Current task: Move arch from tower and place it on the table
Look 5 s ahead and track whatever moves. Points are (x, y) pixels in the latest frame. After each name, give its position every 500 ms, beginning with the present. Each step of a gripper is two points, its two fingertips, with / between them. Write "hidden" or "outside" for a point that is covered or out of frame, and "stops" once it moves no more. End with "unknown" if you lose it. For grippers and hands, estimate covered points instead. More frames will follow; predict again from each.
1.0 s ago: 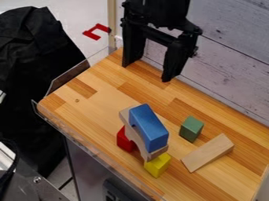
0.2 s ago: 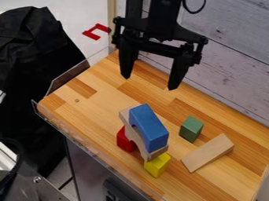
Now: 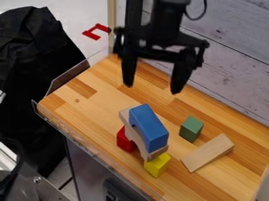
blue arch block: (148, 128) (148, 128) (148, 128) (148, 128) (148, 128) (146, 128) (146, 128) (147, 97) (149, 66) (143, 61) (134, 73)
black robot gripper: (129, 86)/(175, 94) (140, 112)/(183, 109) (145, 128)/(185, 121) (139, 132)/(178, 125) (130, 140)/(169, 131) (132, 148)/(169, 136) (136, 145)/(166, 136) (140, 111)/(167, 102) (145, 78)/(167, 68) (142, 70)/(160, 61) (134, 81)/(148, 72)

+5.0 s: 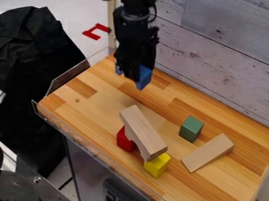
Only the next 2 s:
blue arch block: (134, 73) (131, 83) (133, 92) (135, 98) (136, 101)
black robot gripper: (134, 81)/(148, 72) (132, 91)/(146, 82) (134, 100)/(147, 90) (137, 106)/(148, 95) (133, 109)/(150, 98)

